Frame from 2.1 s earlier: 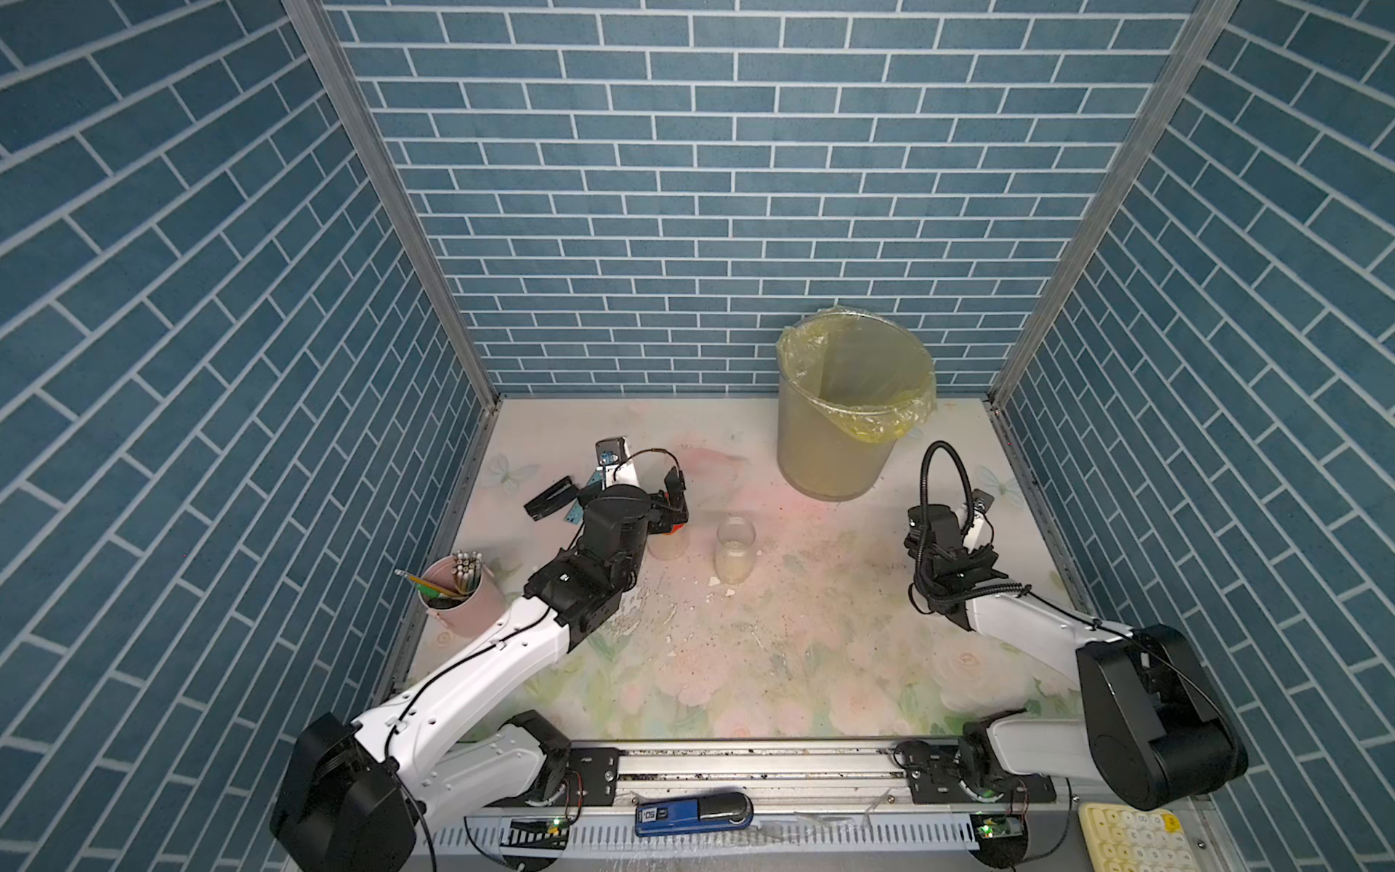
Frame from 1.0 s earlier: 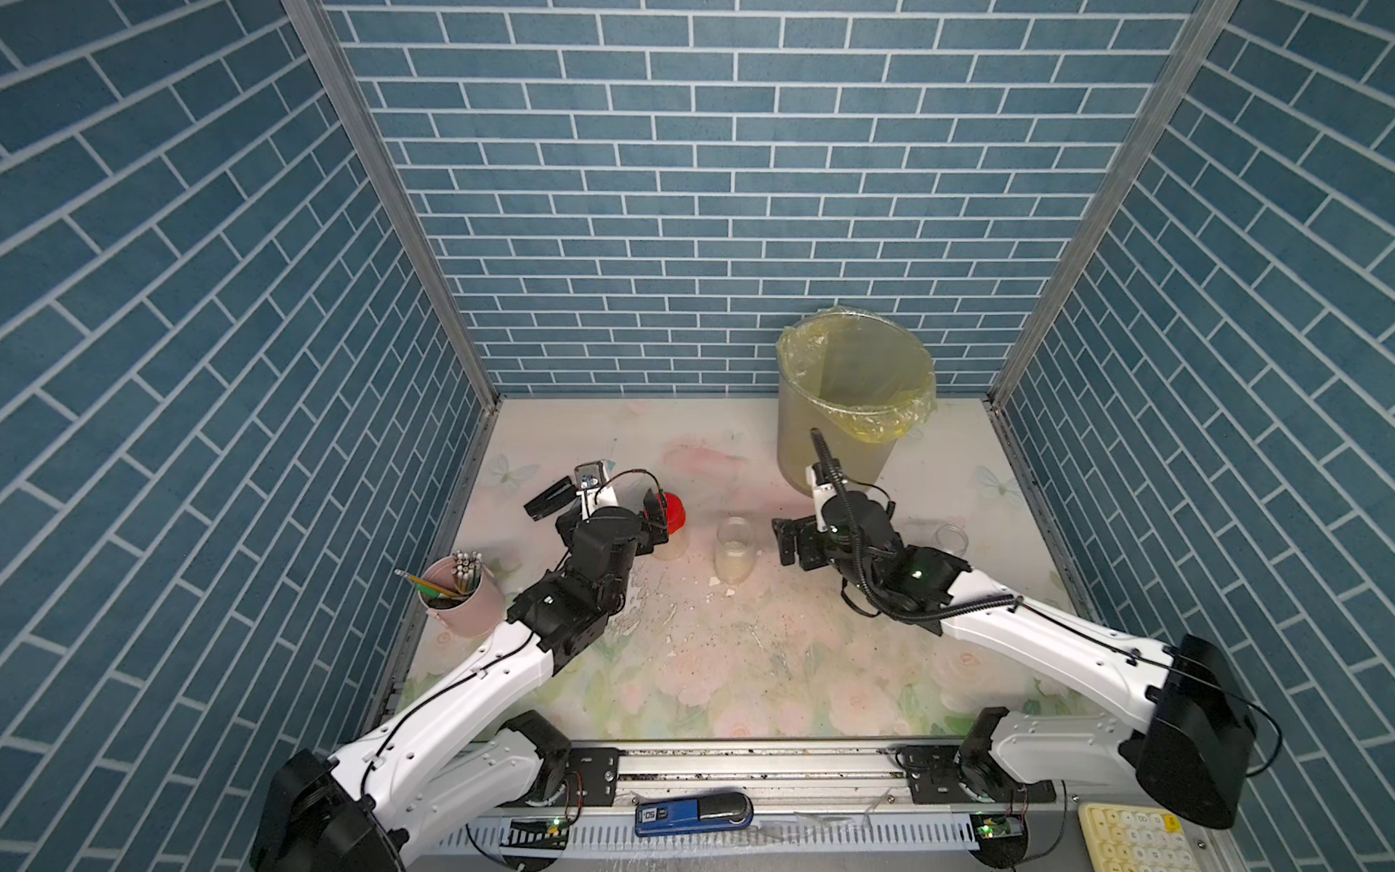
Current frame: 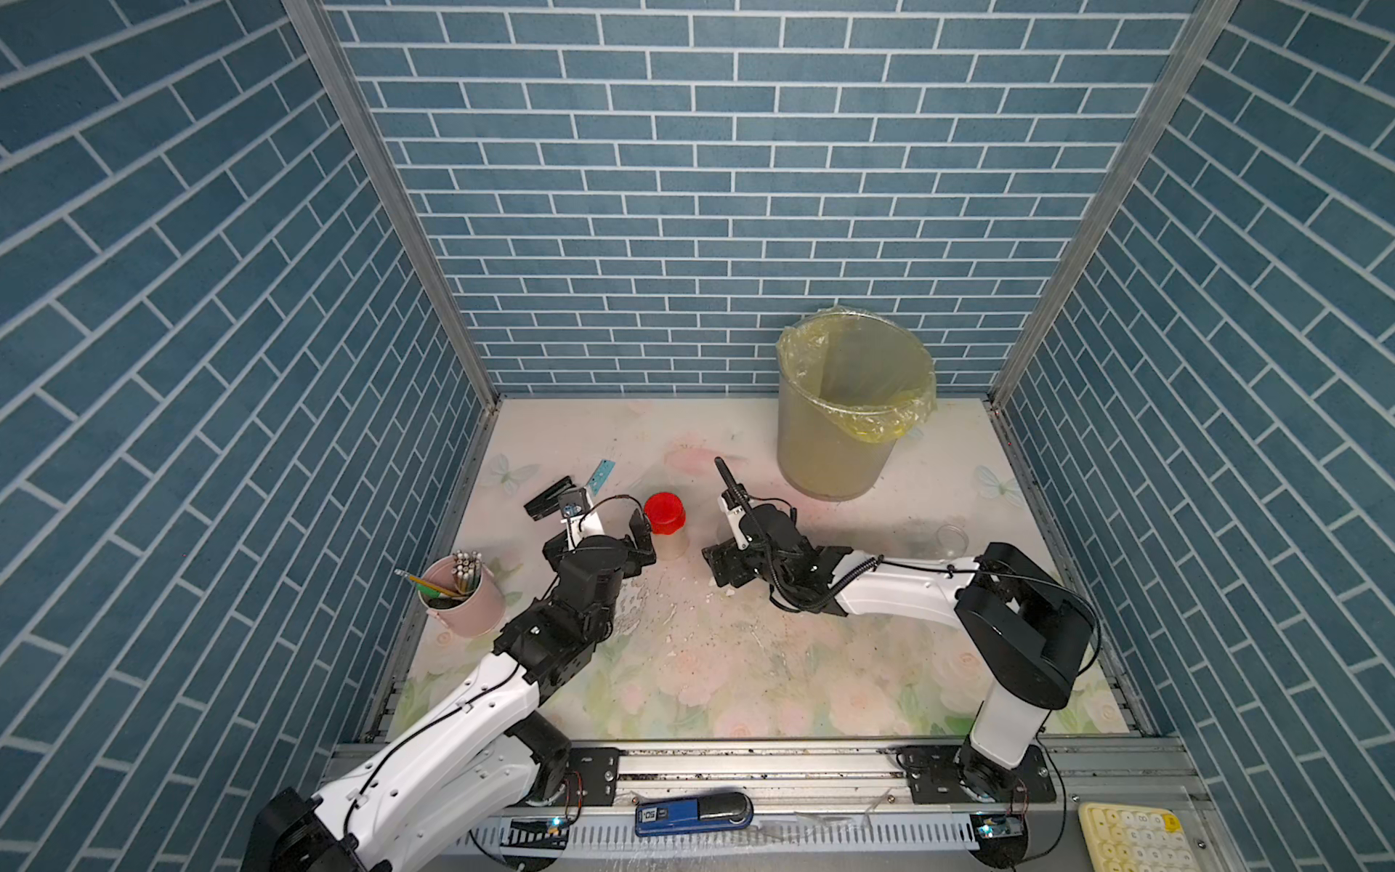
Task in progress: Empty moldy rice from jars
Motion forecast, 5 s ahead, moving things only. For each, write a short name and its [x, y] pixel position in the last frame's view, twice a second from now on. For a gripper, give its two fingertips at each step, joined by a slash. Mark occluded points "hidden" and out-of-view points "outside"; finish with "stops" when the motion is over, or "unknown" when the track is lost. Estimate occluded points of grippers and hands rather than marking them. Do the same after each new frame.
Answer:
clear jar with rice: [735, 549] [735, 549] [785, 474] [795, 465] [791, 477] [793, 478] [795, 480] [793, 480] [794, 487] [799, 500] [802, 510]
clear jar lid: [737, 530] [739, 530] [805, 463] [817, 453] [811, 460] [812, 461] [813, 462] [811, 463] [813, 472] [823, 490] [830, 504]
robot's left gripper: [577, 527]/[637, 514] [577, 527]/[637, 514] [633, 502]/[690, 510] [718, 465]/[768, 499] [753, 468]/[796, 511] [769, 468]/[808, 511] [783, 476]/[807, 505] [778, 477]/[803, 507] [769, 490]/[793, 522] stops
robot's right gripper: [702, 553]/[741, 532] [711, 546]/[740, 531] [749, 463]/[782, 455] [792, 436]/[823, 436] [783, 448]/[811, 449] [779, 454]/[807, 455] [779, 456]/[807, 457] [790, 447]/[828, 452] [844, 436]/[873, 458] [826, 482]/[858, 509] [817, 483]/[848, 508]

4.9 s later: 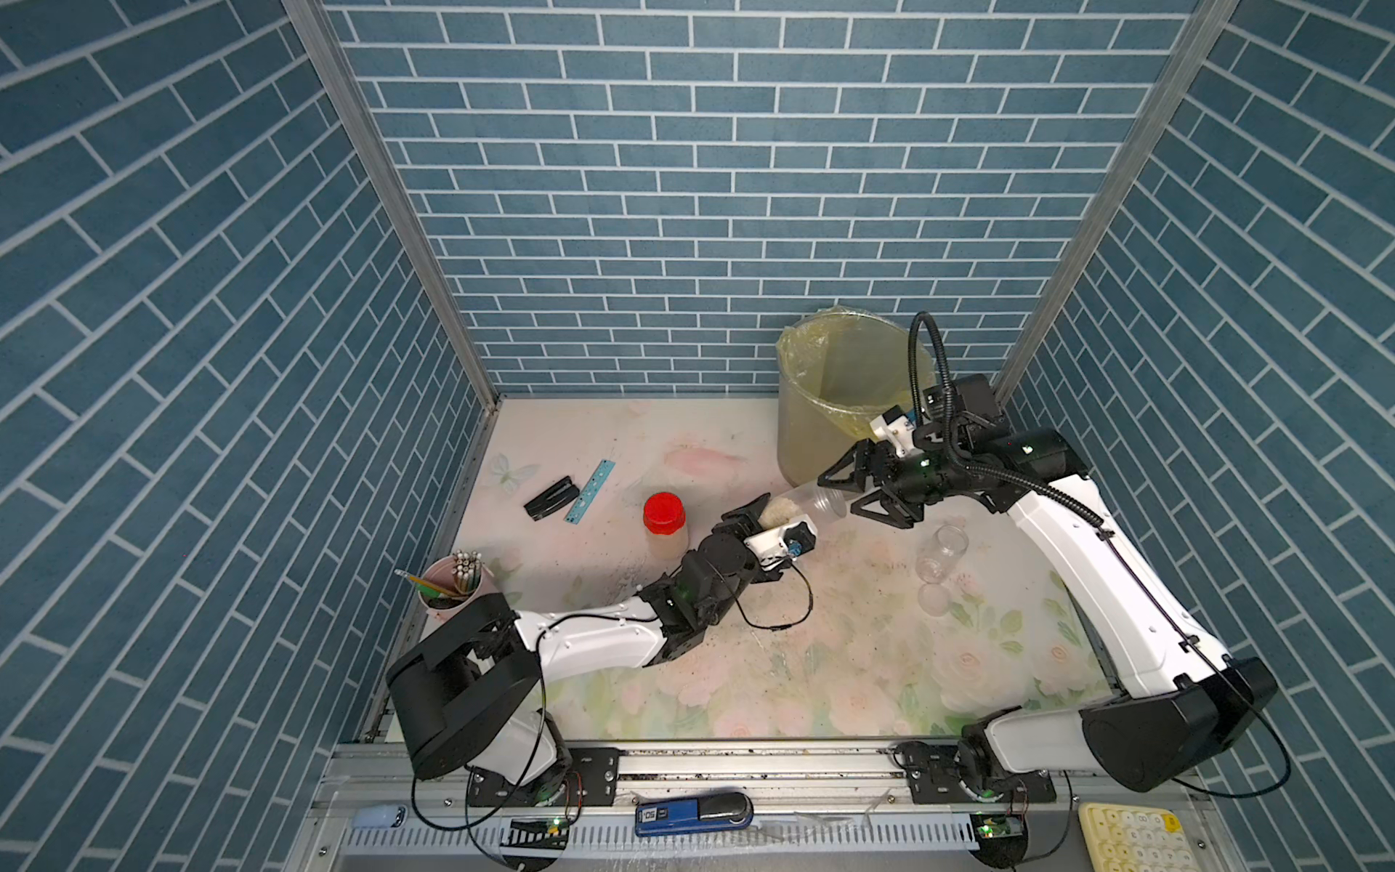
clear jar with rice: [802, 510] [802, 510] [802, 510] [793, 506] [784, 502] [780, 495] [788, 492] [814, 503] [831, 508] stops
clear jar lid: [830, 504] [830, 504] [830, 504] [819, 494] [807, 485] [800, 475] [809, 476] [842, 491] [861, 498] [863, 499] [852, 490]
robot's left gripper: [770, 496]/[791, 528] [770, 497]/[791, 528] [770, 497]/[791, 528] [769, 499]/[791, 530] [761, 504]/[784, 538] [759, 496]/[784, 528] [756, 488]/[782, 519] [793, 491]/[815, 524] [805, 495]/[827, 528] stops
robot's right gripper: [819, 482]/[850, 508] [817, 486]/[847, 509] [816, 491]/[847, 513] [814, 494]/[838, 511] [805, 504]/[818, 489] [811, 511]/[818, 481] [833, 486]/[860, 475] [855, 479]/[887, 508] [848, 477]/[879, 509] [845, 480]/[870, 504] [842, 494]/[862, 489]

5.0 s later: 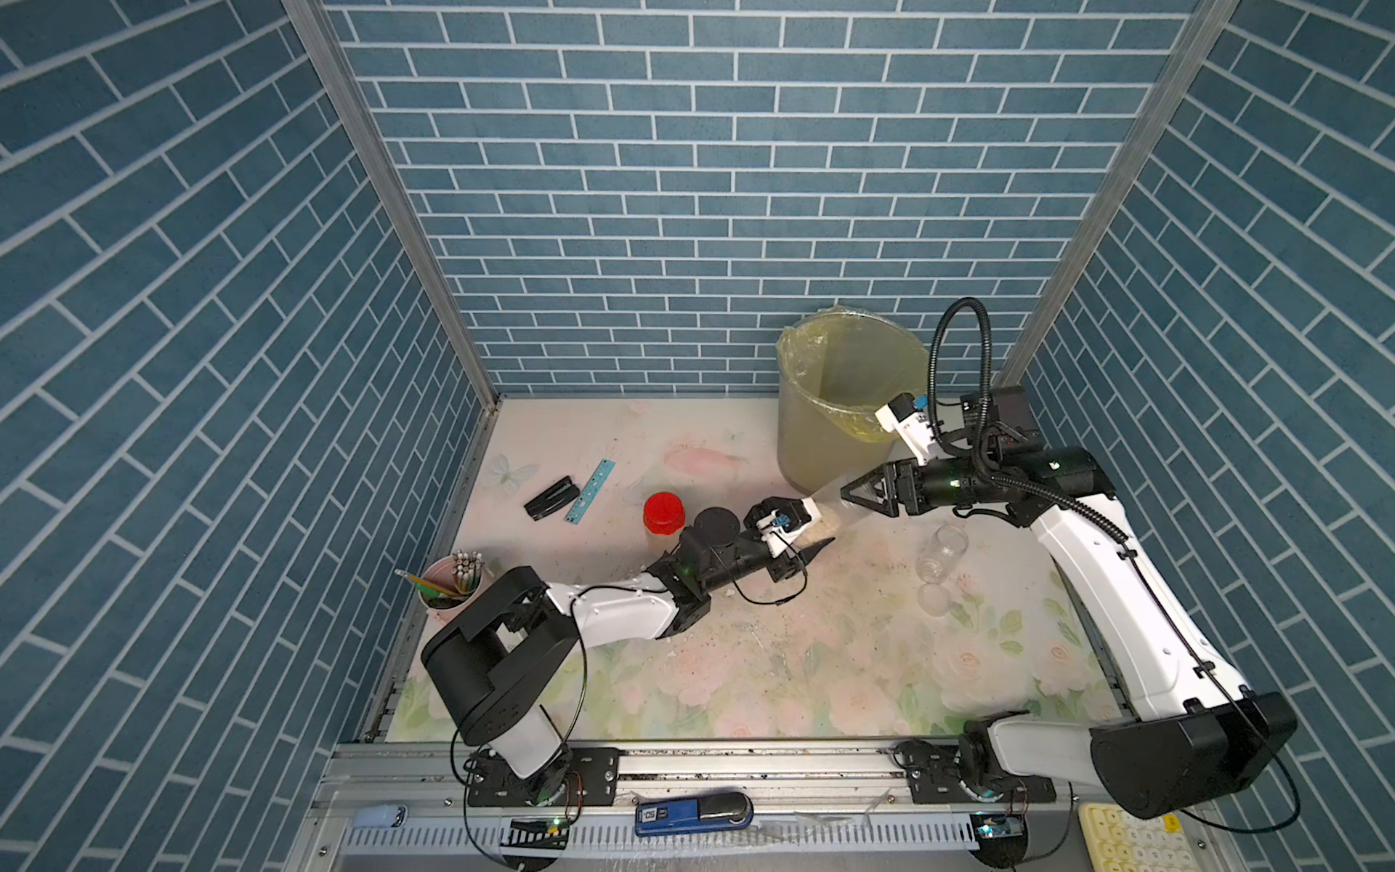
robot's right gripper: [842, 494]/[862, 489] [846, 508]/[857, 485] [869, 509]/[885, 480] [894, 469]/[920, 471] [867, 477]/[896, 507] [859, 475]/[889, 505] [855, 478]/[884, 505] [853, 481]/[879, 499] [844, 483]/[858, 473] stops

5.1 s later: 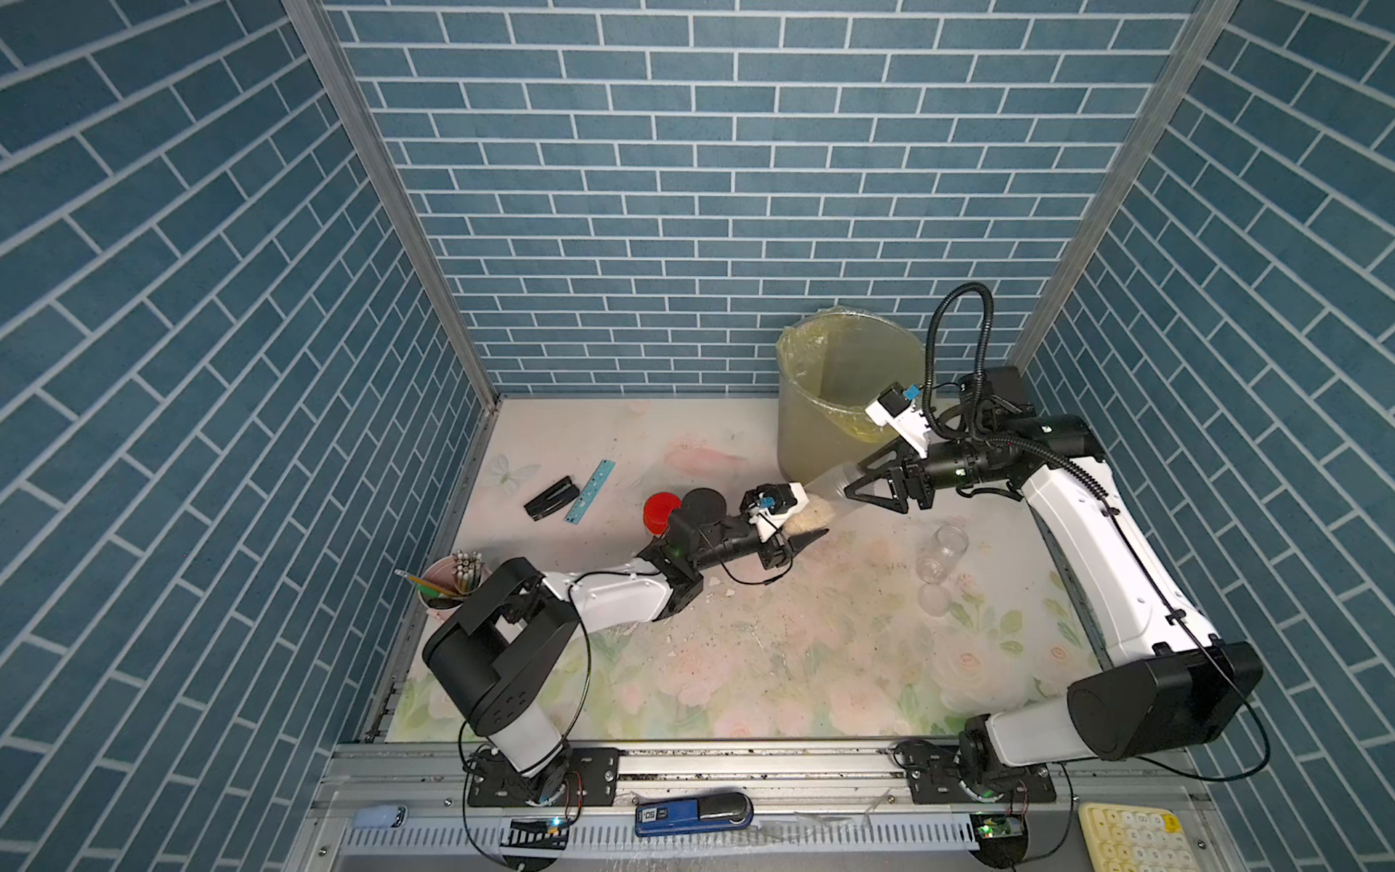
robot's right gripper: [846, 492]/[856, 472] [845, 493]/[857, 470] [847, 497]/[865, 470] [865, 506]/[891, 482] [889, 470]/[918, 496] [858, 468]/[886, 504] [851, 450]/[879, 486] [842, 458]/[873, 492] [841, 464]/[869, 492] [841, 470]/[864, 490] [844, 491]/[865, 486]

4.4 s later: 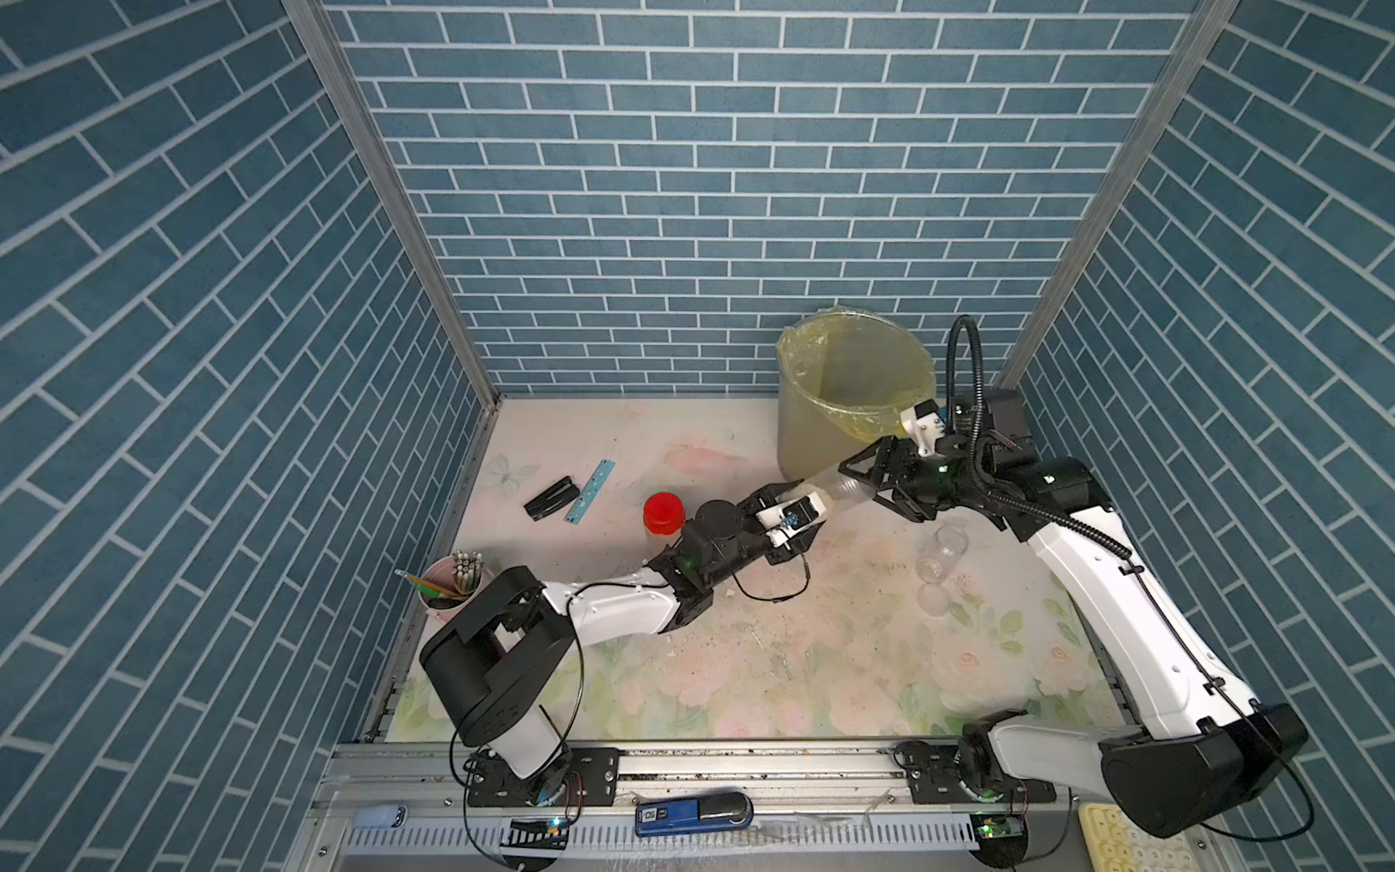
clear jar with rice: [835, 490] [831, 499] [826, 507] [823, 504] [821, 505] [820, 506] [817, 499] [813, 494] [802, 480] stops
clear jar lid: [865, 477] [860, 484] [855, 490] [853, 487] [851, 490] [850, 490] [847, 484] [843, 478] [830, 462] stops
robot's right gripper: [840, 468]/[865, 491] [841, 484]/[865, 486] [853, 508]/[864, 488] [856, 506]/[862, 479] [852, 510]/[859, 480] [853, 513]/[859, 482] [847, 502]/[853, 473] [845, 499]/[852, 471] [846, 502]/[859, 462] [846, 464]/[878, 462] [823, 453]/[859, 488]

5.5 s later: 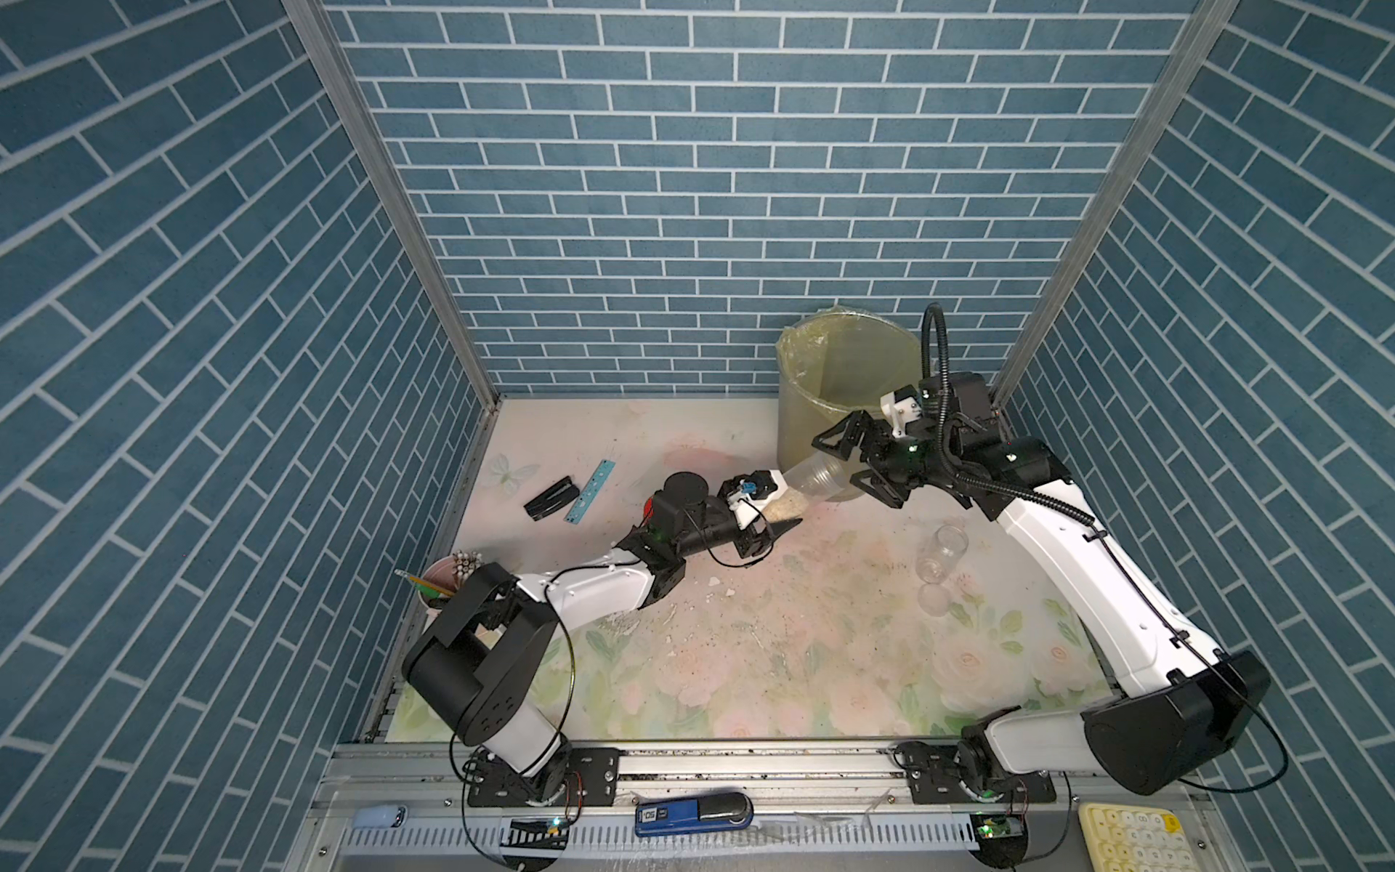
clear jar with rice: [804, 484] [804, 486] [804, 486] [802, 490] [806, 493] [805, 492] [791, 488] [782, 485] [773, 491] stops
clear jar lid: [835, 469] [833, 471] [833, 471] [830, 471] [835, 475] [840, 472] [861, 467] [861, 525] [863, 571] [868, 578] [863, 584]
robot's left gripper: [783, 486]/[800, 520] [783, 486]/[800, 520] [782, 486]/[800, 520] [785, 489]/[802, 523] [791, 492]/[805, 526] [793, 489]/[807, 525] [777, 492]/[793, 524] [768, 487]/[786, 520] [756, 496]/[775, 528] stops
robot's right gripper: [814, 442]/[849, 478] [808, 452]/[838, 482] [808, 462]/[833, 483] [808, 476]/[831, 475] [826, 490]/[836, 473] [833, 492]/[840, 470] [853, 481]/[860, 455] [850, 522]/[869, 506] [850, 582]/[881, 576] [857, 580]/[891, 580] [852, 593]/[886, 597]

